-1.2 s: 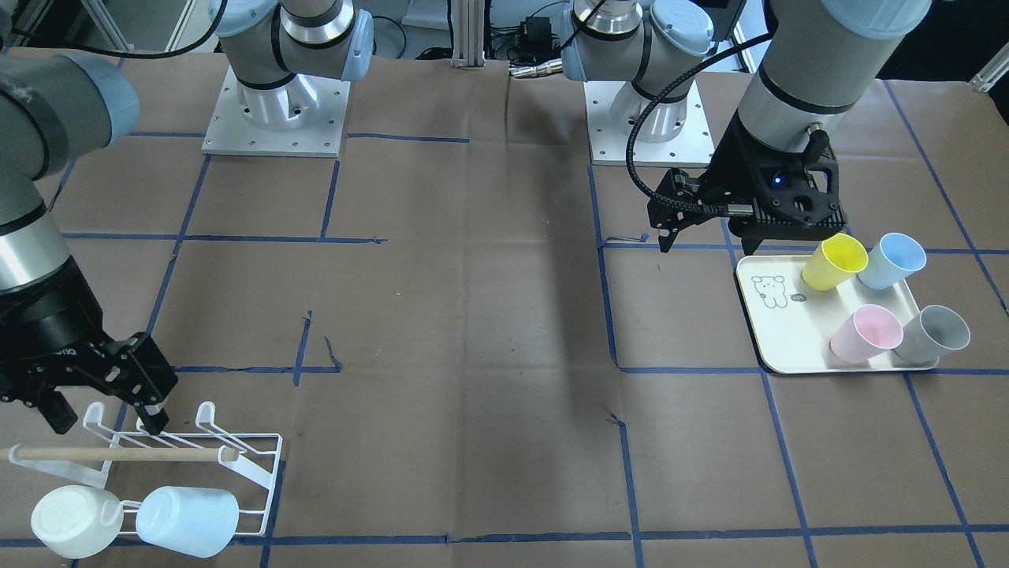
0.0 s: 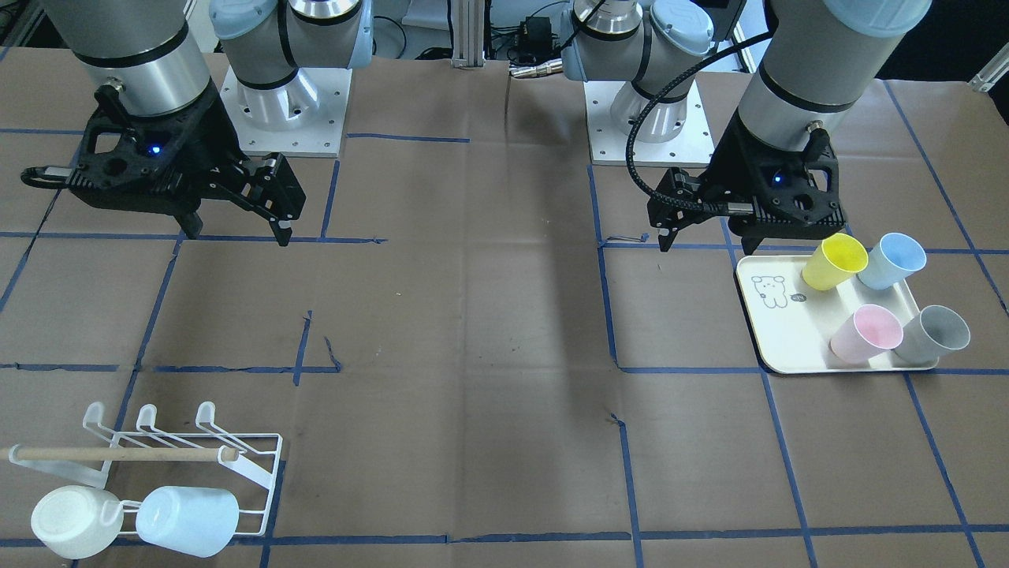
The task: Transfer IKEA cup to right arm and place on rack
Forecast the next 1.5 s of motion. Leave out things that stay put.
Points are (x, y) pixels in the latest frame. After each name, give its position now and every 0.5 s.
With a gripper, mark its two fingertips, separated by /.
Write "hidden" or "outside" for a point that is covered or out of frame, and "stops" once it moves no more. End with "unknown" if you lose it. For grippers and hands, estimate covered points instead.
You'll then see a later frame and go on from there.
robot's right gripper: (285, 238)/(204, 231) (301, 217)/(223, 211) stops

